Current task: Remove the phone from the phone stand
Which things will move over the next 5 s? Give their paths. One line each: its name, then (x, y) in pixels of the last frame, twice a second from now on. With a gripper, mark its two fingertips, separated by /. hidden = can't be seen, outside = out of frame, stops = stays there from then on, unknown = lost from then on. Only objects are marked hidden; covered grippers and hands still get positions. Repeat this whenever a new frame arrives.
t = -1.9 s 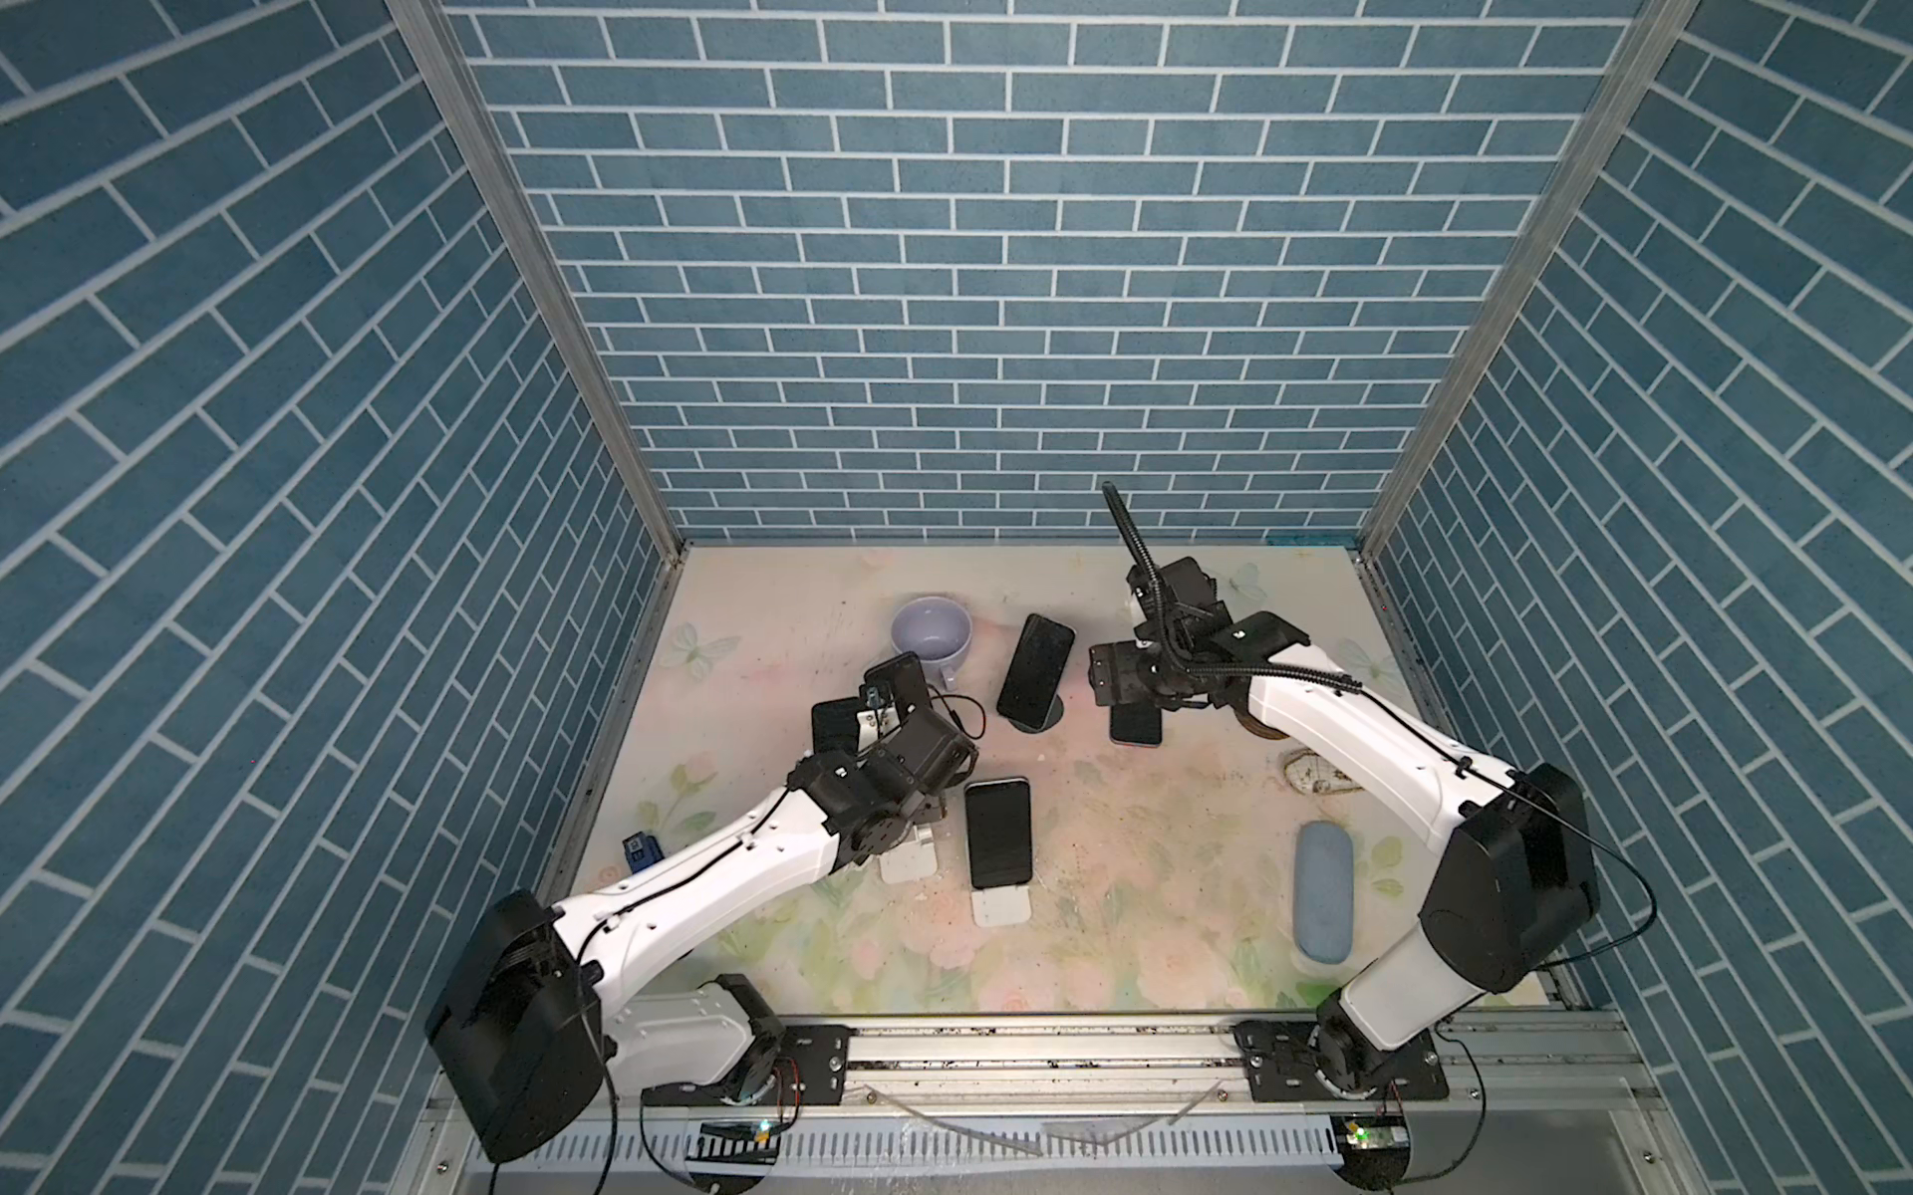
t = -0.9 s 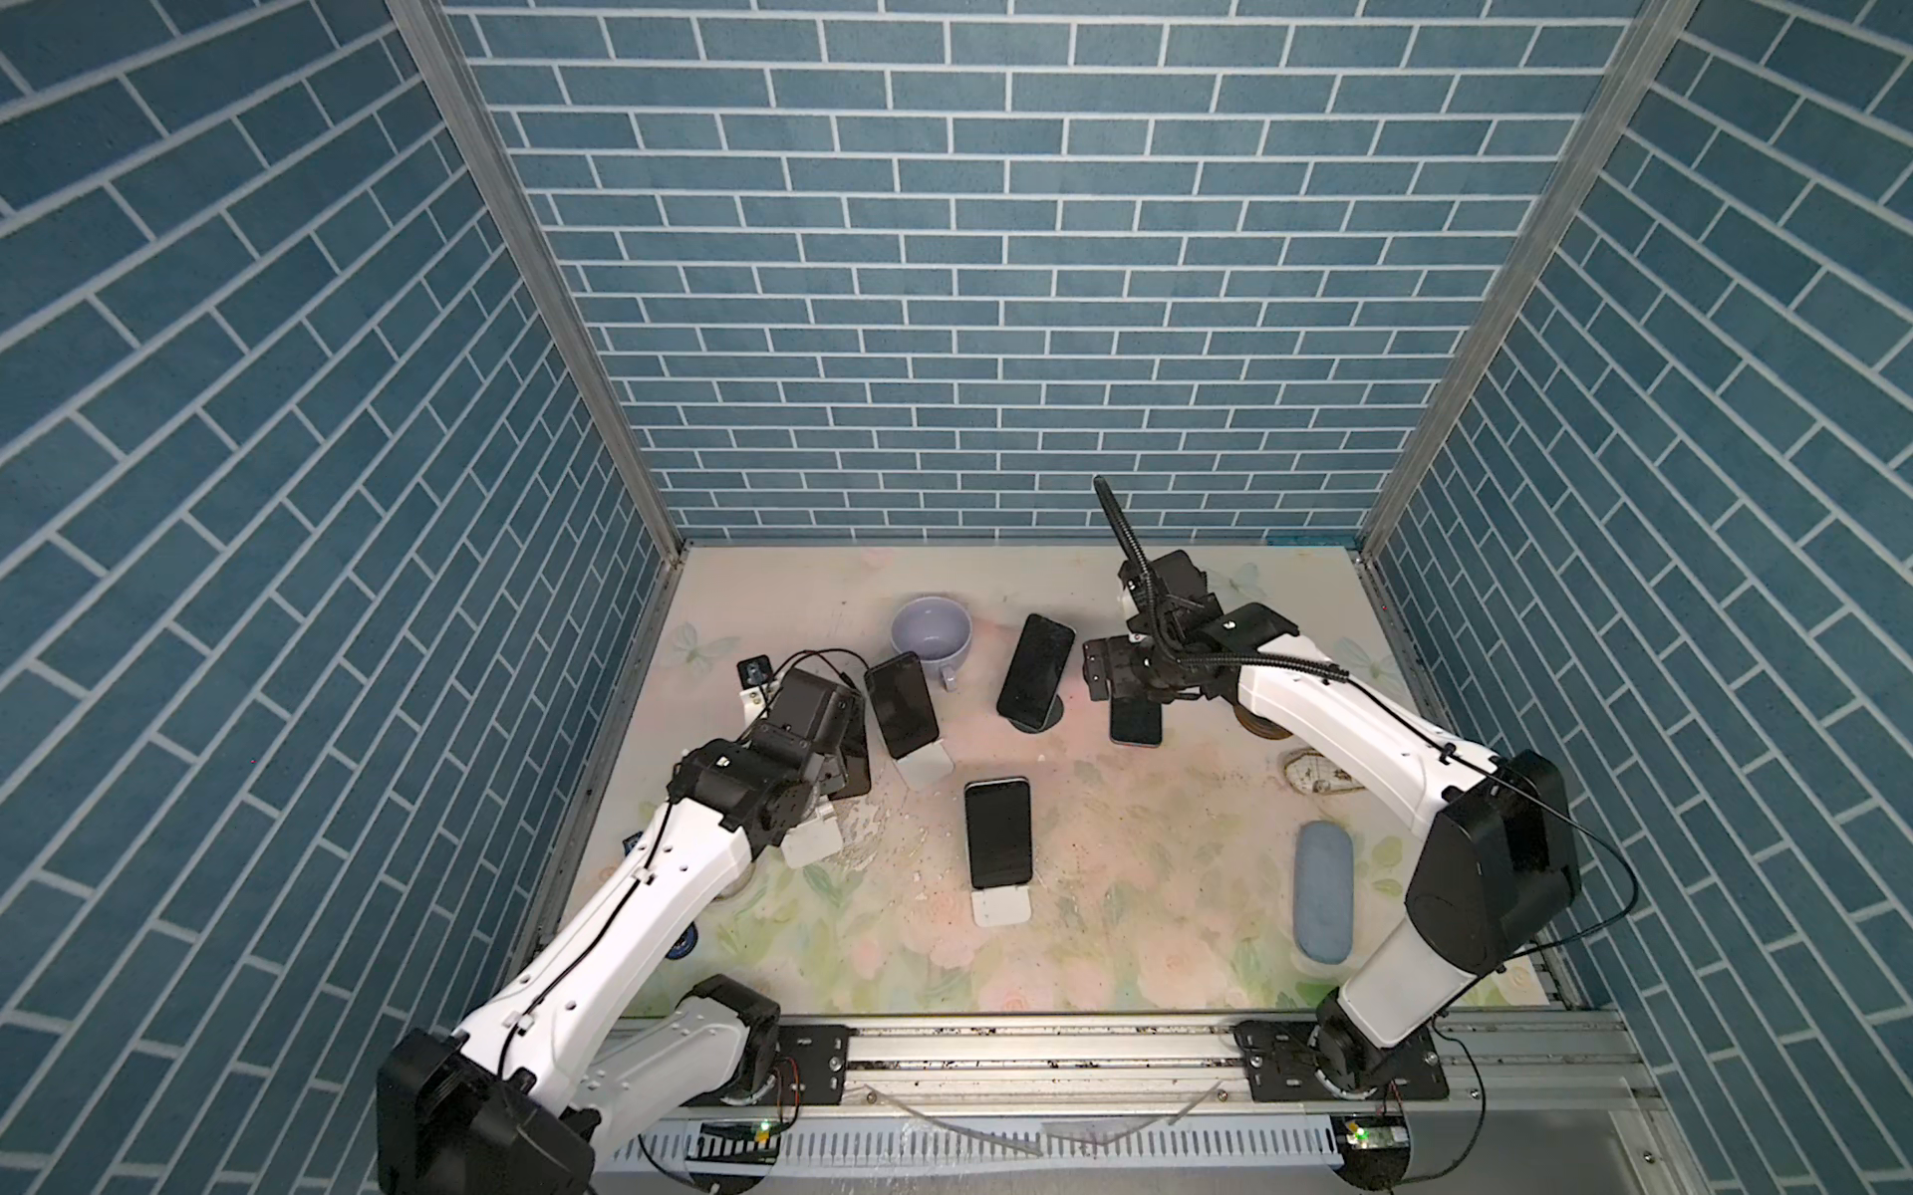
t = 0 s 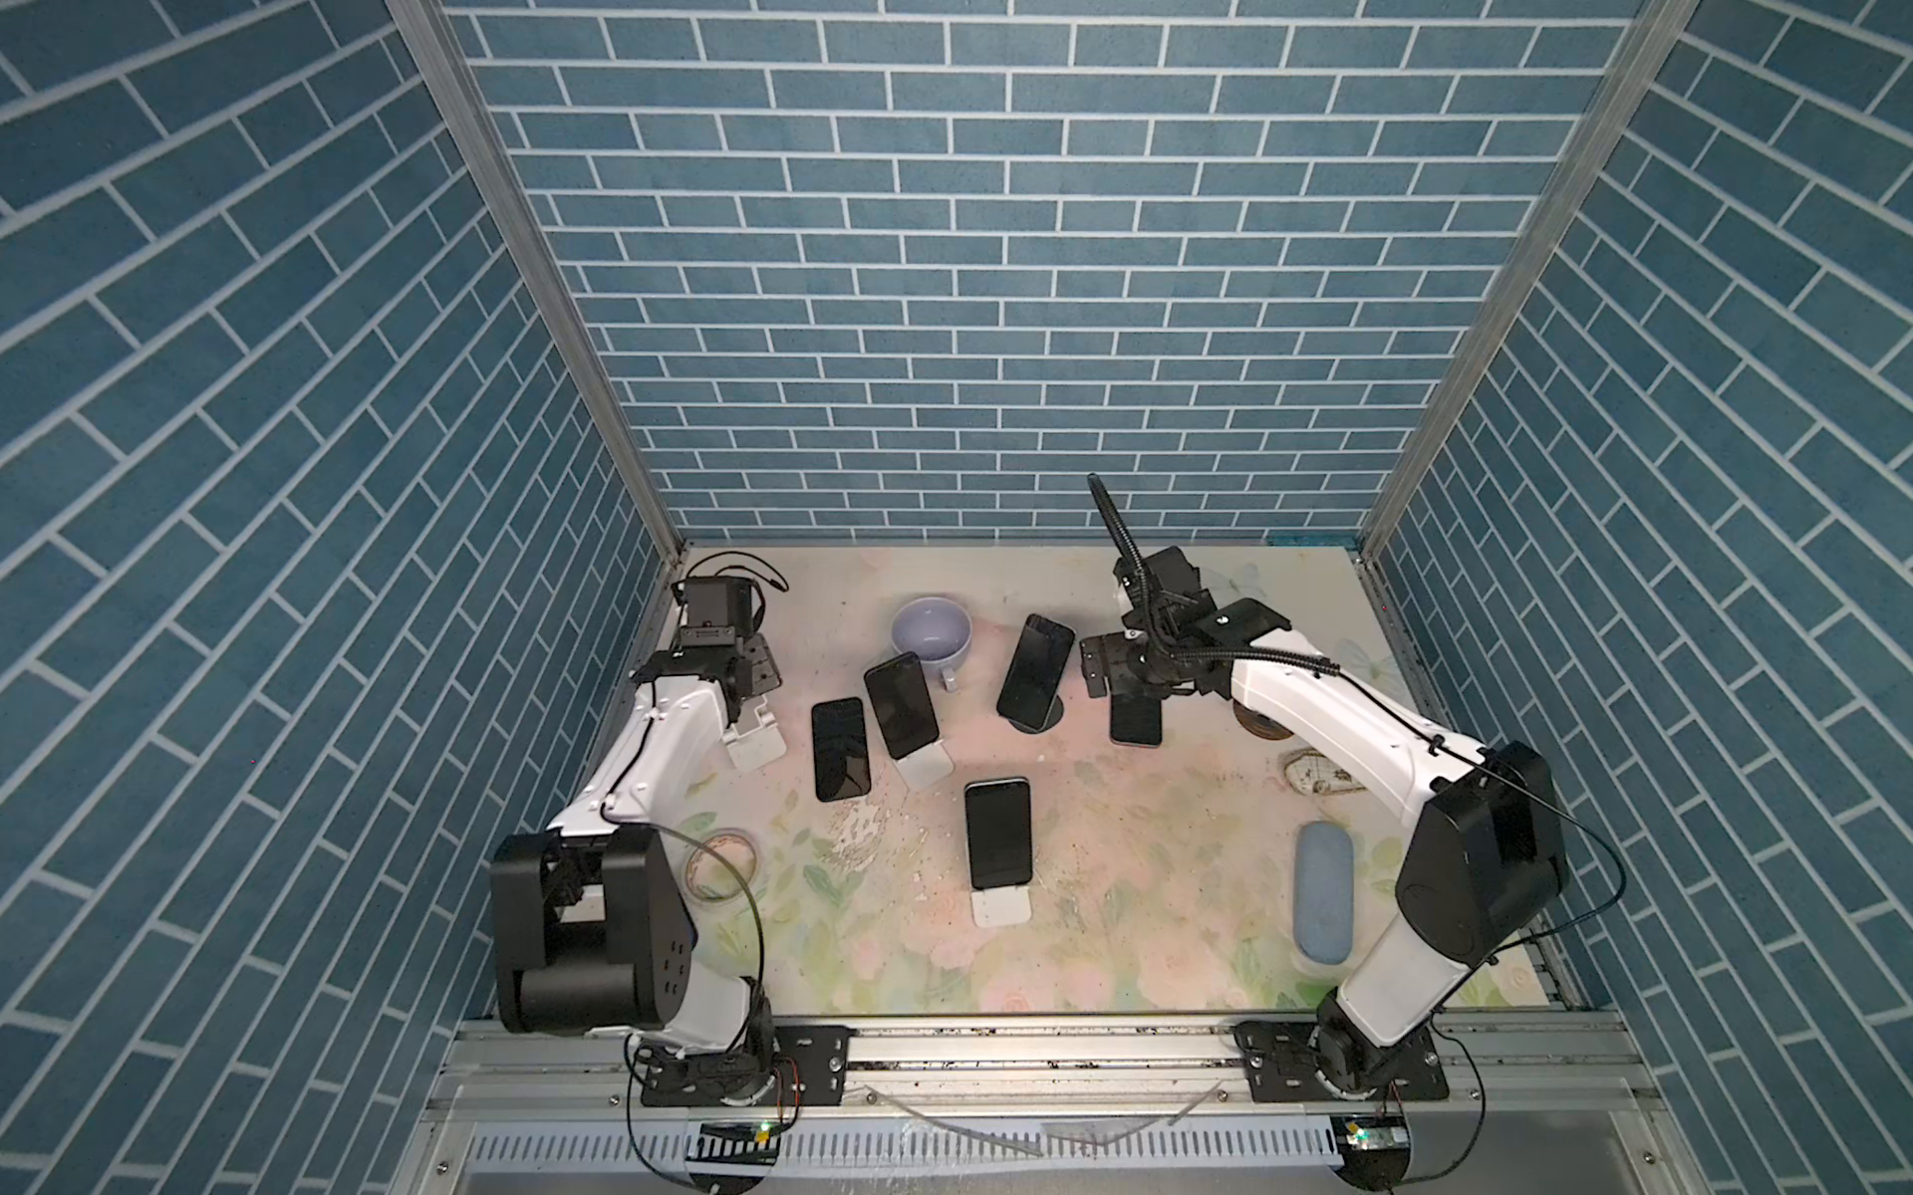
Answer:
white folding phone stand: (744, 720) (765, 679) (786, 646) (810, 636) stops
robot's left gripper: (701, 684)/(752, 664) (720, 633)/(768, 618) (760, 609)/(806, 601) (784, 606)/(835, 601) (772, 611)/(838, 602) (750, 625)/(819, 604) (756, 691)/(825, 663) (800, 726)/(870, 705) (812, 748)/(884, 730) (805, 771)/(879, 752) (798, 775)/(872, 757)
robot's right gripper: (1084, 669)/(1151, 658) (1082, 674)/(1149, 662) (1077, 677)/(1143, 664) (1076, 674)/(1142, 662) (1076, 674)/(1142, 662) (1075, 674)/(1141, 662) (1071, 674)/(1137, 665) (1054, 675)/(1123, 667) (1006, 731)/(1080, 713) (971, 788)/(1047, 759) (965, 808)/(1042, 782)

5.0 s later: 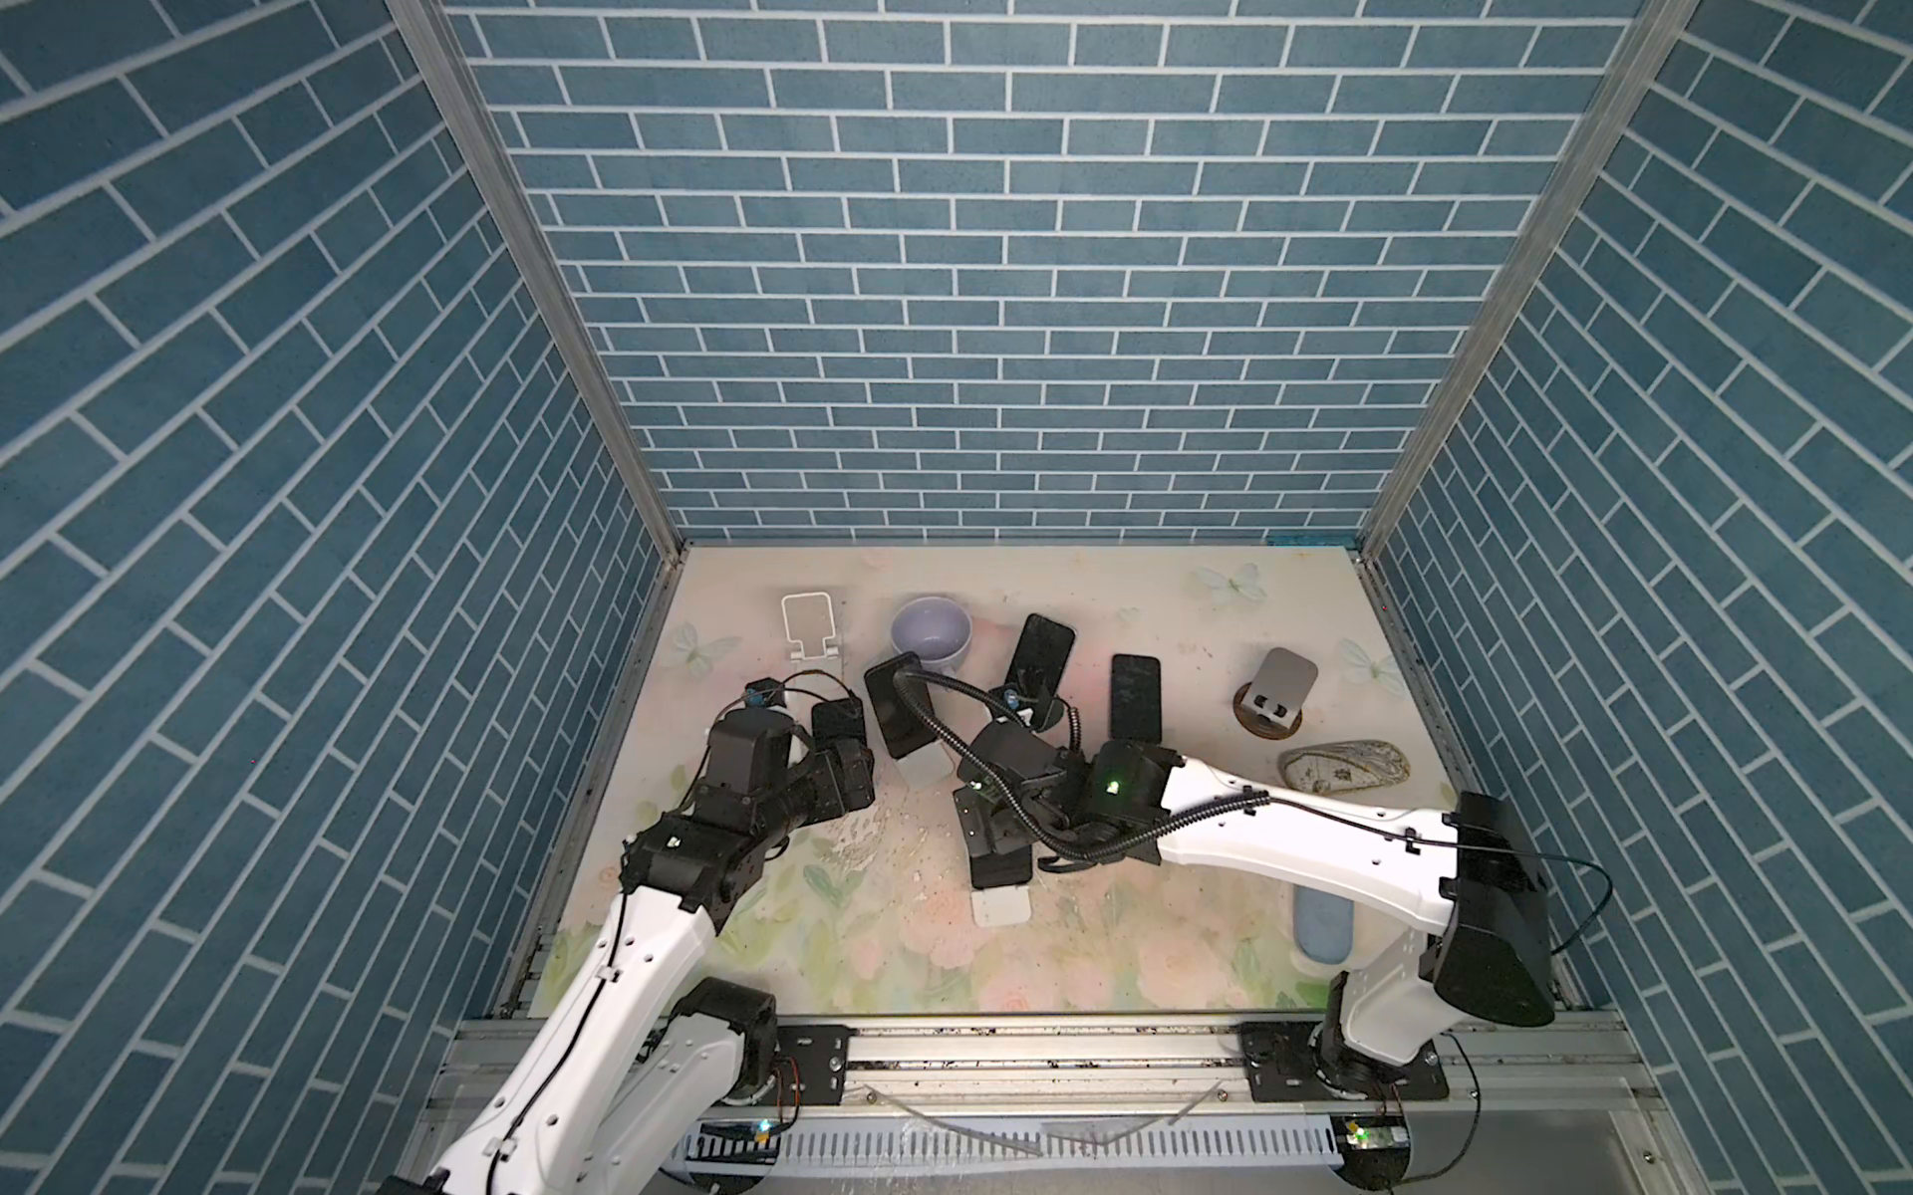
black smartphone: (998, 831) (998, 831) (998, 831) (998, 816) (1015, 785) (1039, 788) (1089, 789) (1132, 811) (1142, 821) (1138, 834) (1139, 839)
robot's left gripper: (798, 776)/(872, 757) (799, 780)/(873, 763) (802, 782)/(876, 765) (803, 782)/(877, 766) (809, 780)/(882, 766) (818, 782)/(891, 770) (825, 782)/(898, 775) (837, 783)/(912, 780) (843, 766)/(917, 766) (855, 777)/(931, 777) (879, 781)/(961, 787)
robot's right gripper: (966, 808)/(1043, 781) (952, 801)/(1030, 780) (963, 801)/(1022, 787) (960, 795)/(1019, 777) (987, 755)/(1048, 740) (1015, 753)/(1074, 741) (1065, 754)/(1125, 746) (1110, 780)/(1168, 778) (1119, 779)/(1175, 782) (1108, 786)/(1160, 789) (1109, 794)/(1159, 795)

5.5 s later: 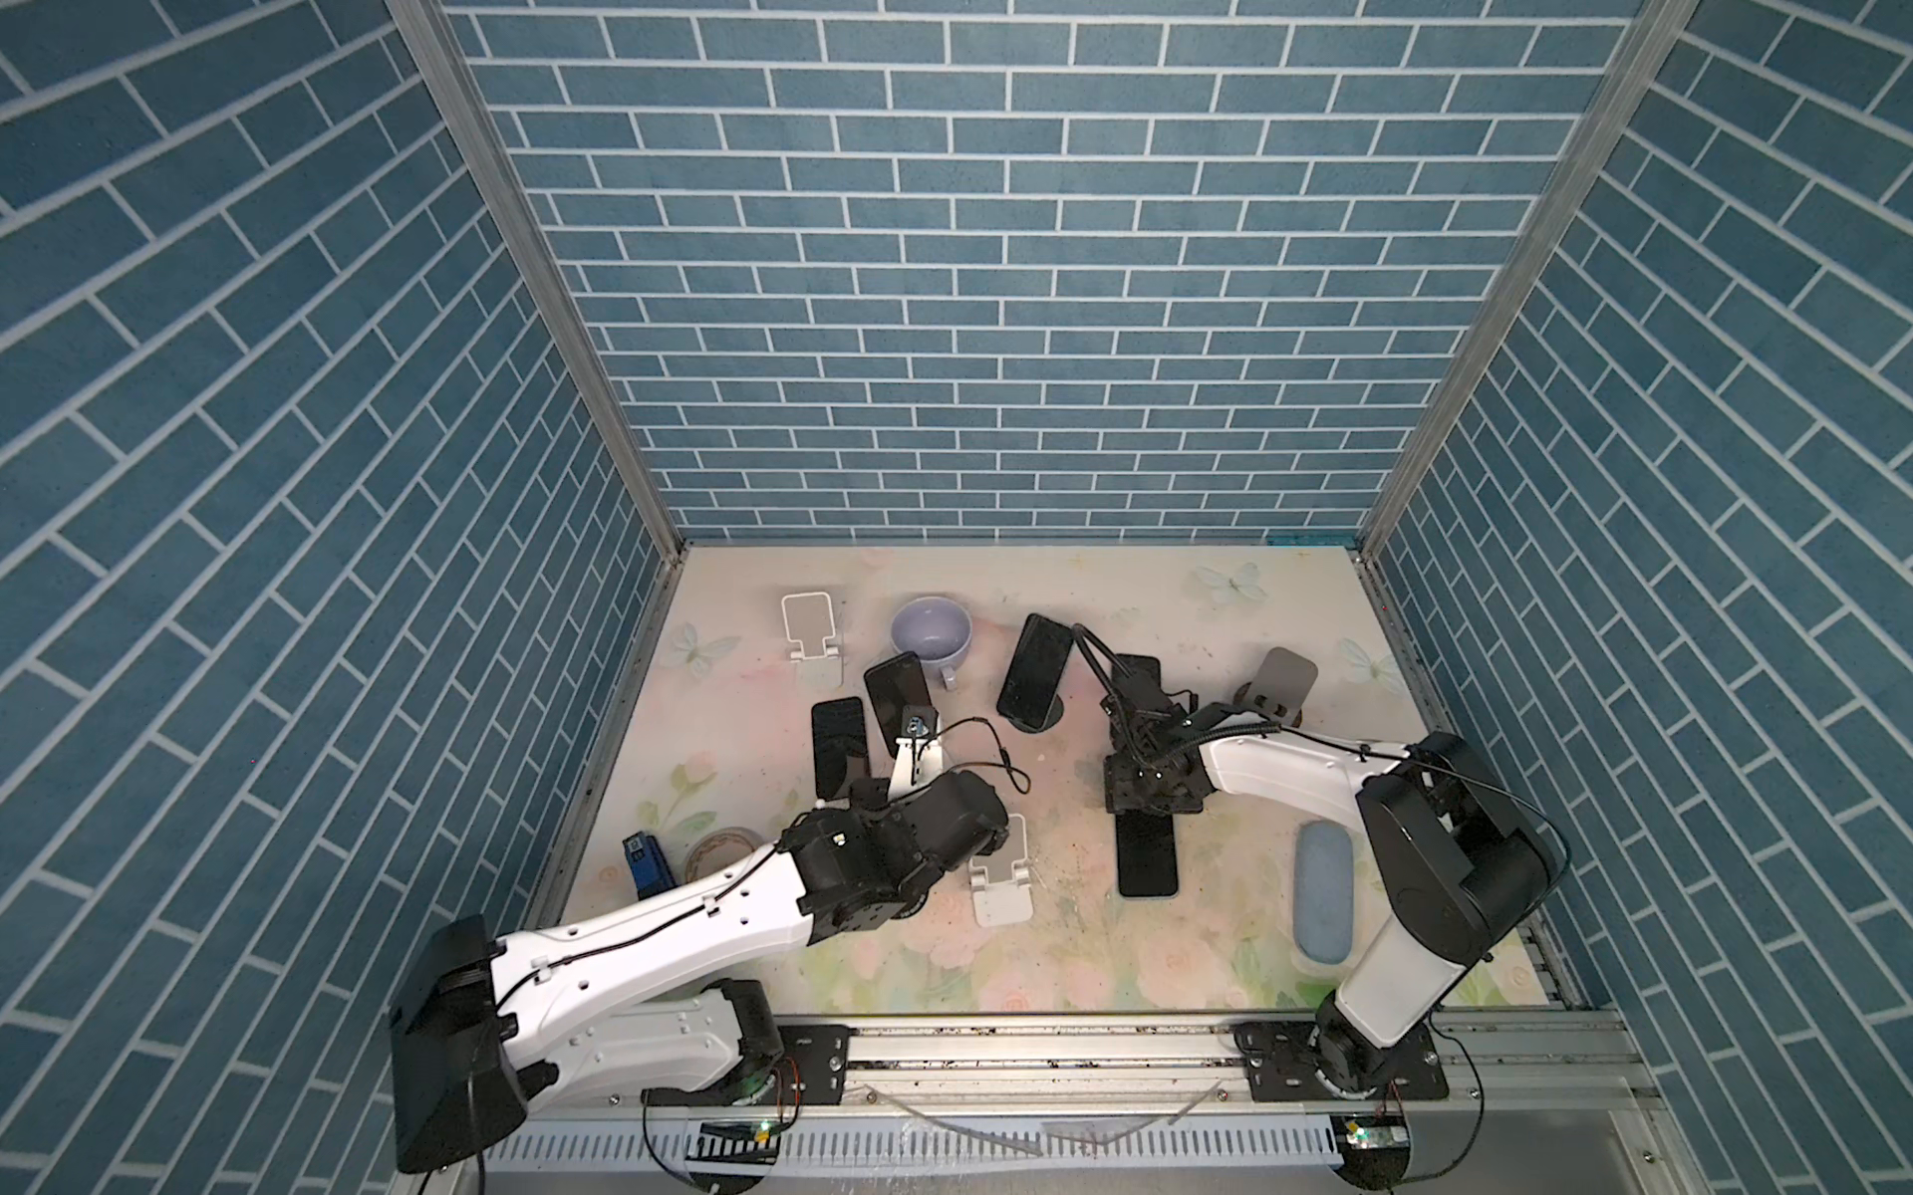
robot's left gripper: (893, 784)/(978, 789) (896, 786)/(981, 790) (896, 786)/(981, 790) (896, 786)/(981, 790) (898, 797)/(983, 802) (915, 805)/(1001, 808) (940, 813)/(1026, 812) (945, 825)/(1029, 818) (949, 830)/(1023, 820) (961, 830)/(1014, 823) (916, 815)/(972, 806)
robot's right gripper: (1114, 796)/(1163, 797) (1117, 793)/(1163, 795) (1116, 786)/(1162, 790) (1111, 784)/(1163, 788) (1109, 779)/(1161, 783) (1105, 776)/(1161, 781) (1128, 760)/(1197, 766) (1164, 751)/(1234, 763) stops

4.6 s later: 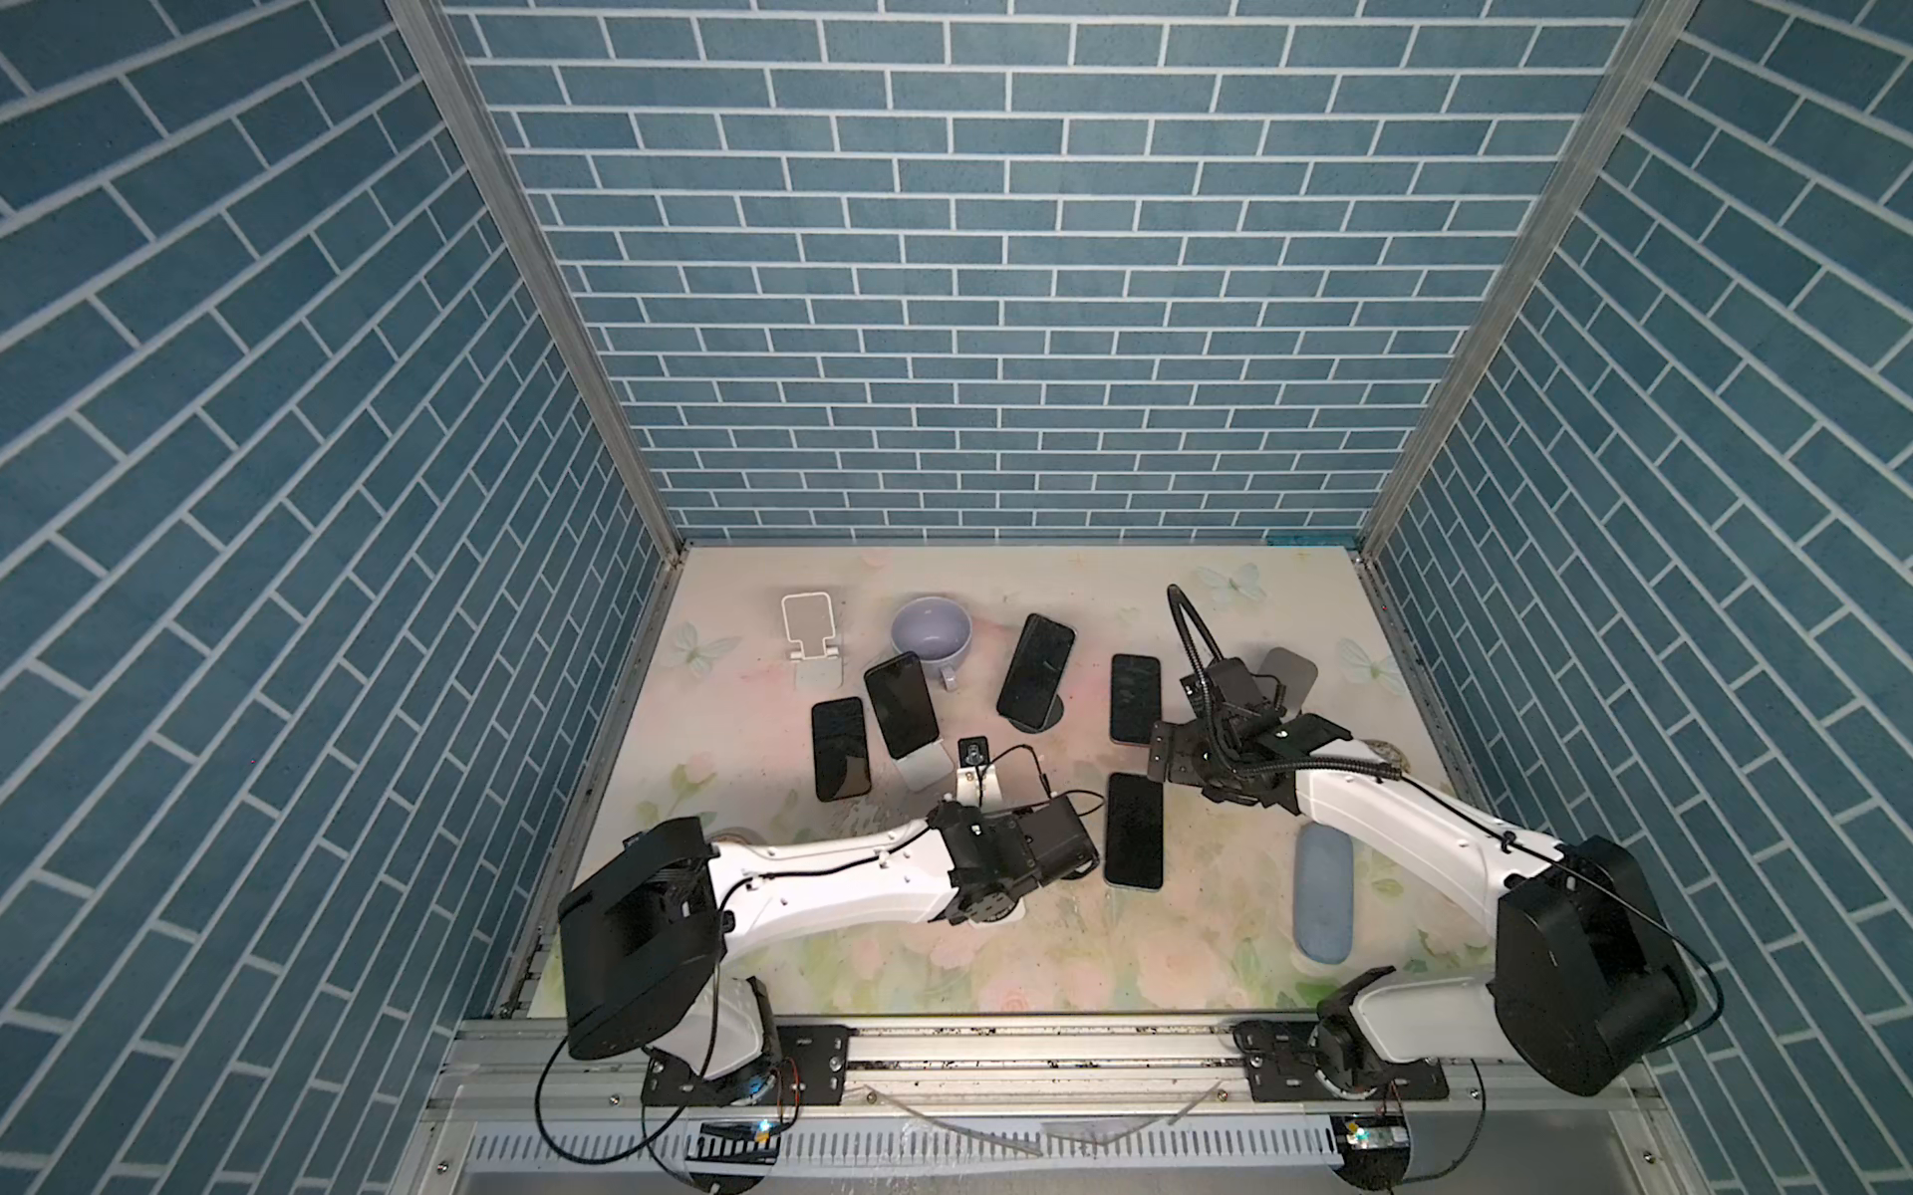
white folding phone stand: (995, 866) hidden hidden (774, 813) (761, 755) (755, 715) (761, 704) (765, 696) (765, 696) (765, 696) hidden
robot's left gripper: (956, 831)/(1010, 824) (896, 806)/(952, 795) (776, 793)/(833, 771) (728, 777)/(781, 753) (700, 722)/(749, 697) (719, 675)/(767, 660) (737, 669)/(784, 658) (727, 674)/(792, 657) (708, 660)/(782, 638) (717, 662)/(796, 638) (776, 700)/(854, 679)
robot's right gripper: (1154, 753)/(1223, 766) (1150, 756)/(1219, 766) (1138, 747)/(1206, 755) (1125, 725)/(1191, 731) (1120, 713)/(1186, 716) (1114, 714)/(1179, 718) (1111, 707)/(1176, 711) (1111, 707)/(1176, 711) (1110, 703)/(1176, 707) (1101, 684)/(1168, 688) (1049, 676)/(1117, 673)

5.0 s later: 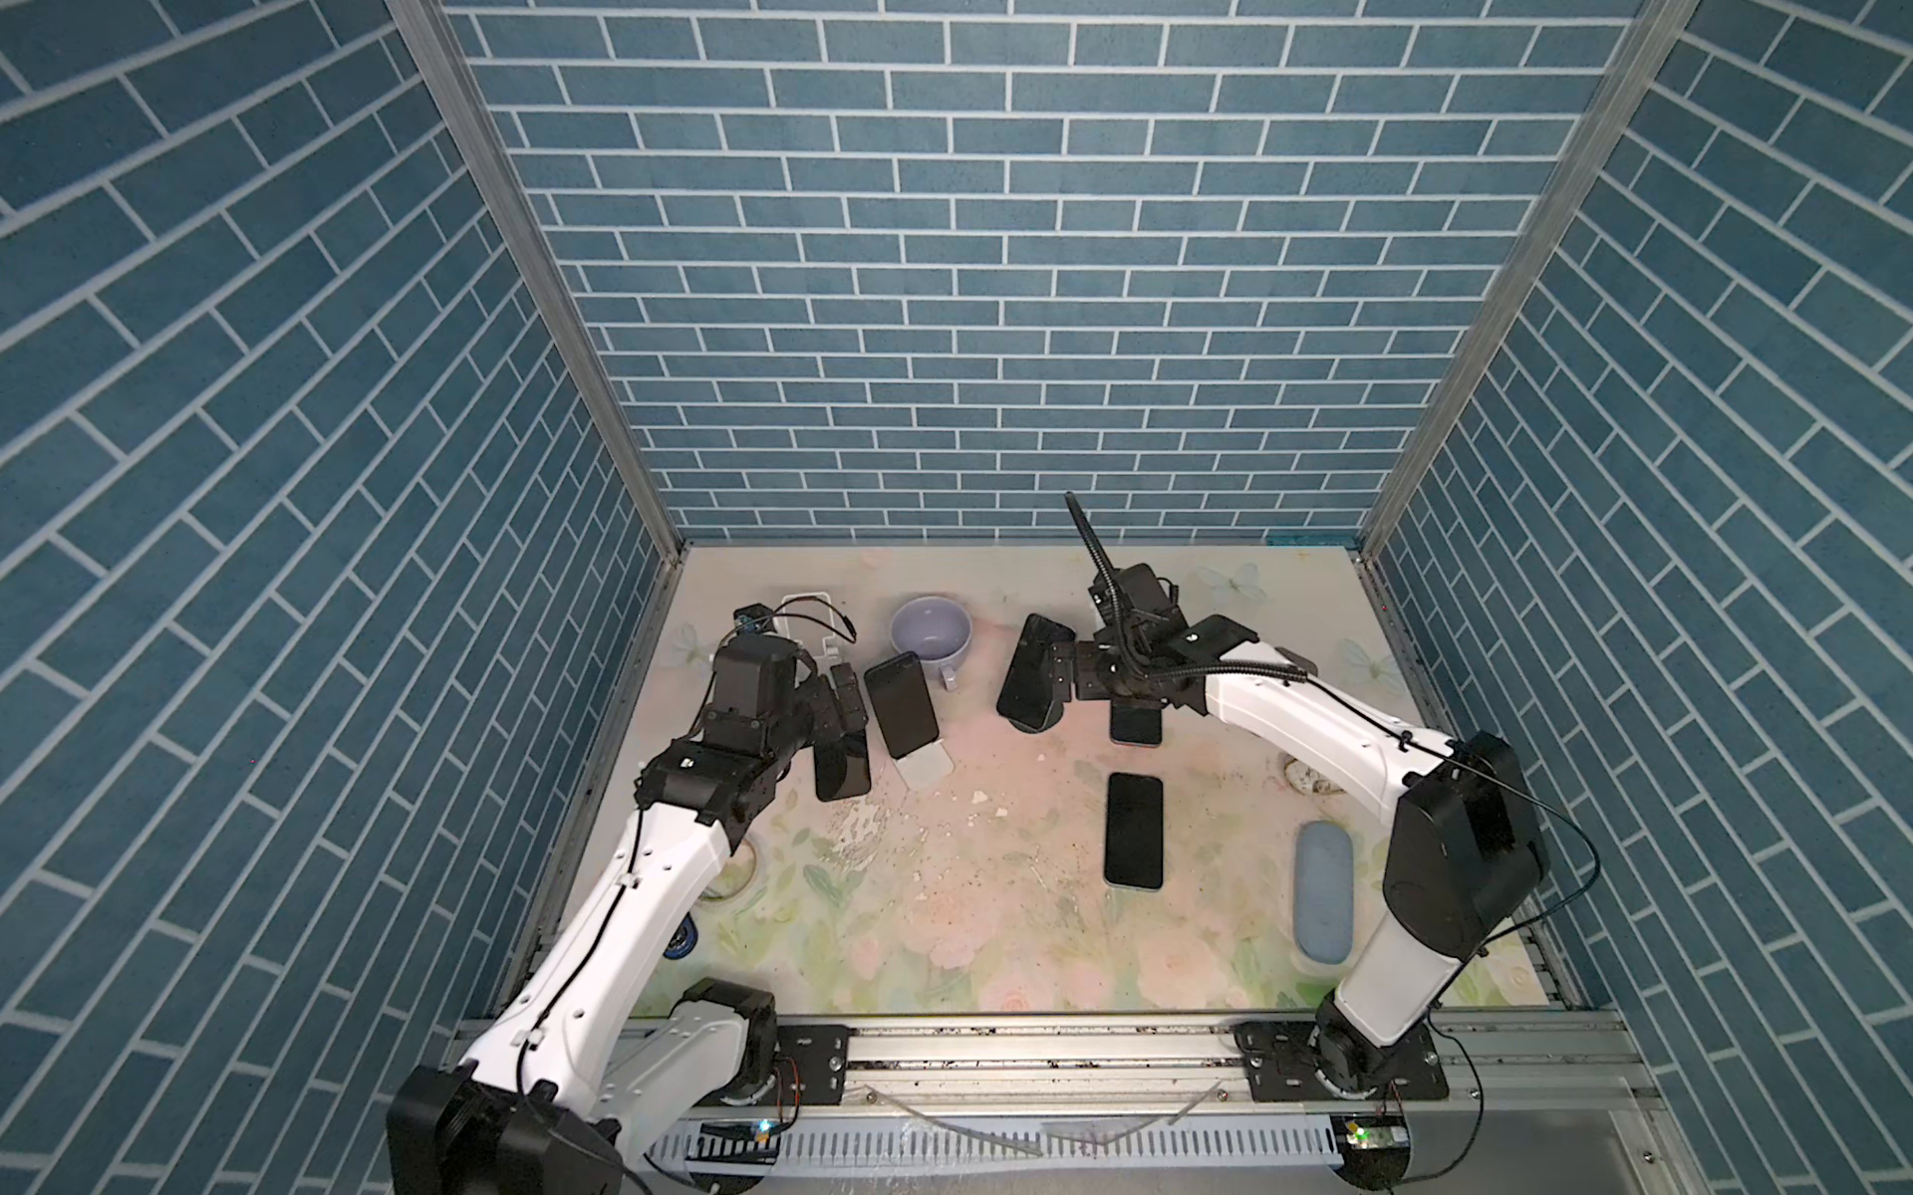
black smartphone: (900, 705) (900, 705) (900, 705) (900, 705) (900, 705) (900, 705) (900, 705) (905, 702) (927, 687) (992, 741) (1046, 786)
robot's left gripper: (776, 700)/(854, 679) (773, 738)/(848, 711) (757, 753)/(834, 722) (754, 753)/(831, 722) (752, 753)/(829, 722) (755, 755)/(832, 724) (758, 755)/(835, 725) (759, 757)/(835, 727) (760, 756)/(836, 726) (769, 752)/(845, 724) (818, 749)/(896, 734)
robot's right gripper: (1049, 676)/(1116, 673) (959, 703)/(1020, 683) (902, 713)/(959, 679) (878, 712)/(933, 673) (865, 716)/(919, 677) (864, 702)/(923, 667) (865, 692)/(910, 668) (869, 694)/(913, 669) (890, 676)/(937, 650) (956, 725)/(1004, 701) (1014, 758)/(1065, 745)

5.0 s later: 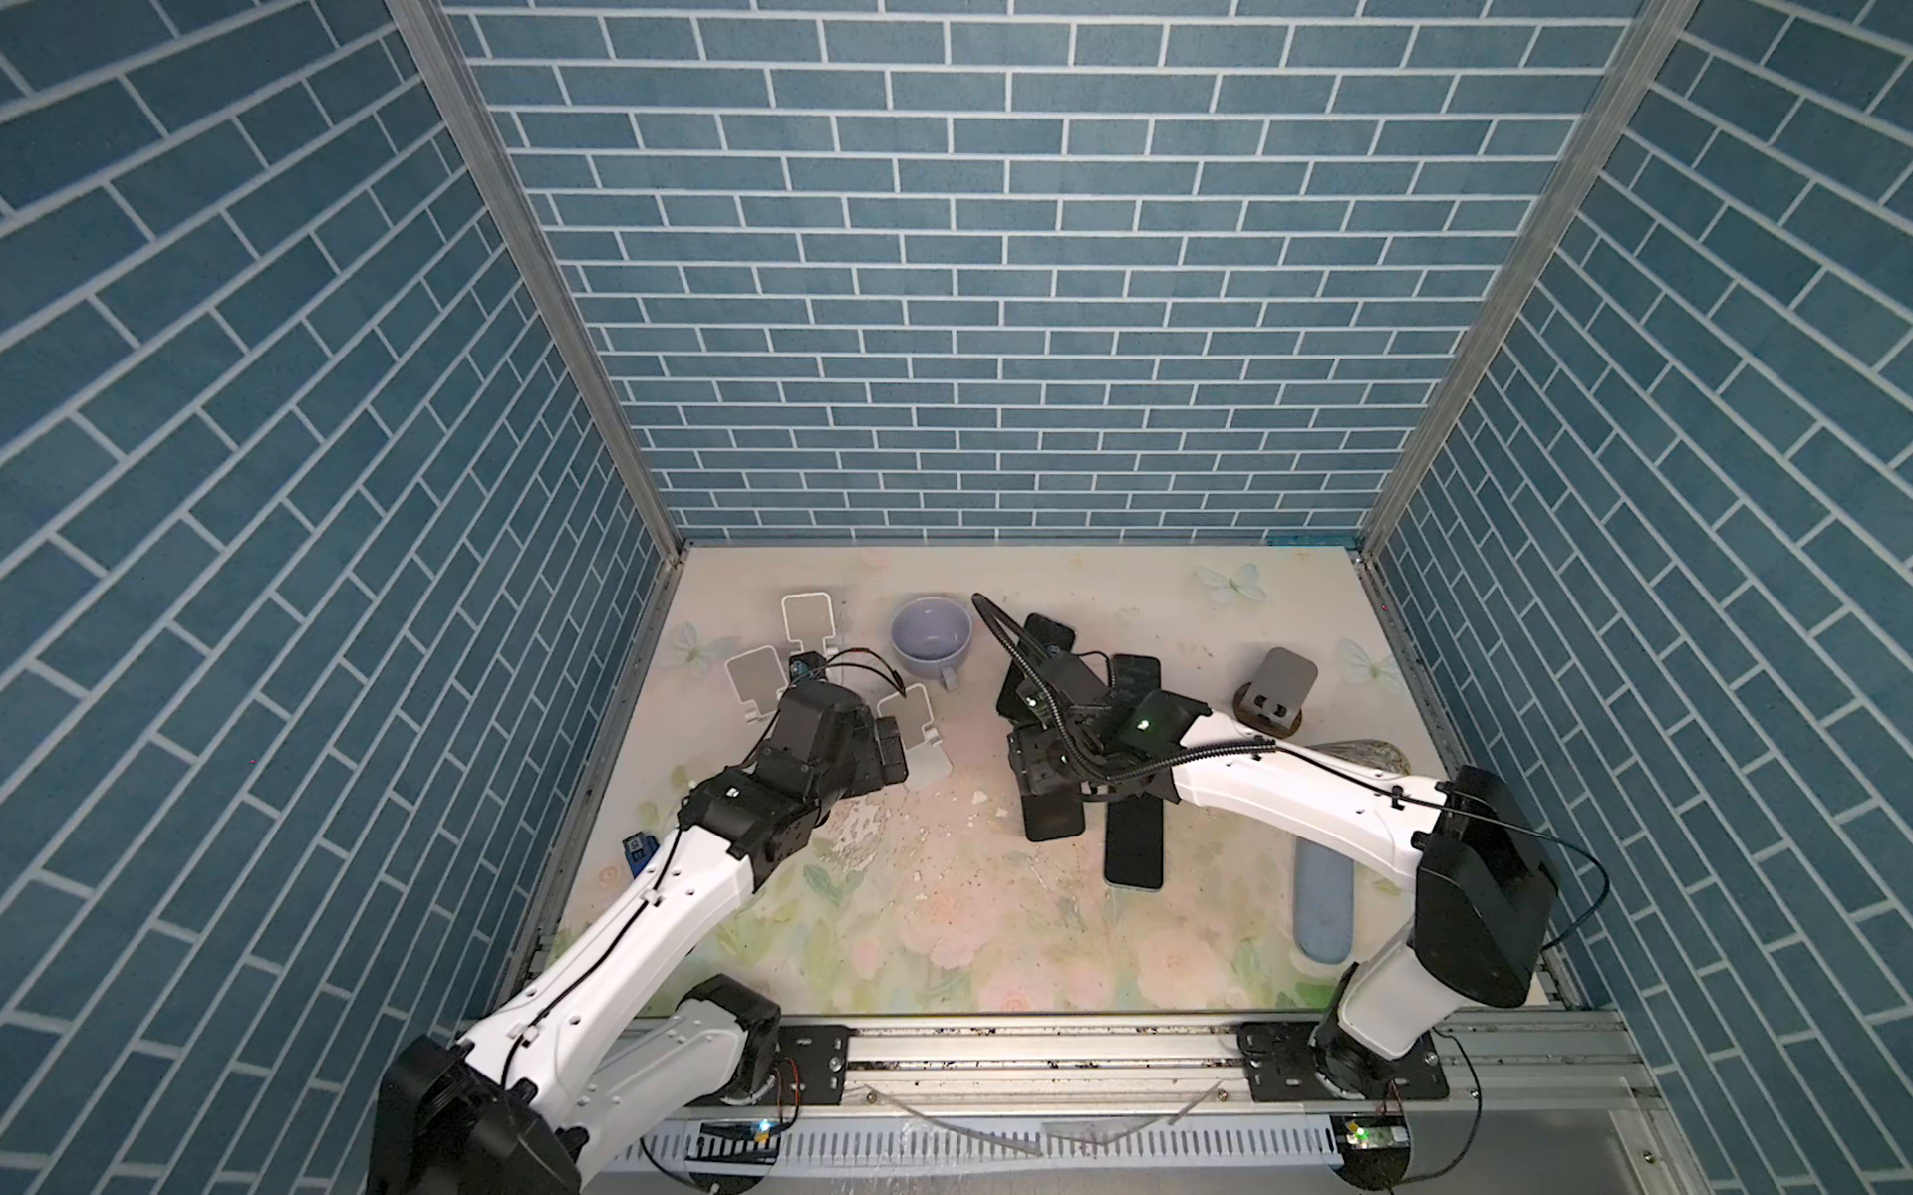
black smartphone: (1046, 786) (1064, 807) (1062, 821) stops
robot's left gripper: (818, 749)/(896, 734) (831, 746)/(909, 733) (835, 745)/(912, 732) (839, 740)/(916, 727) (841, 741)/(917, 728) (843, 740)/(919, 728) (849, 744)/(926, 733) (882, 718)/(959, 716) (931, 695)/(1007, 705) (981, 677)/(1050, 702) (1011, 651)/(1076, 678)
robot's right gripper: (1014, 758)/(1065, 745) (1033, 774)/(1084, 771) (1033, 789)/(1083, 793) (1038, 789)/(1085, 796) (1041, 791)/(1080, 798) (1042, 790)/(1083, 797) (1045, 786)/(1098, 788) (1063, 752)/(1117, 749) (1104, 716)/(1160, 715) (1136, 724)/(1192, 727) (1148, 731)/(1204, 736)

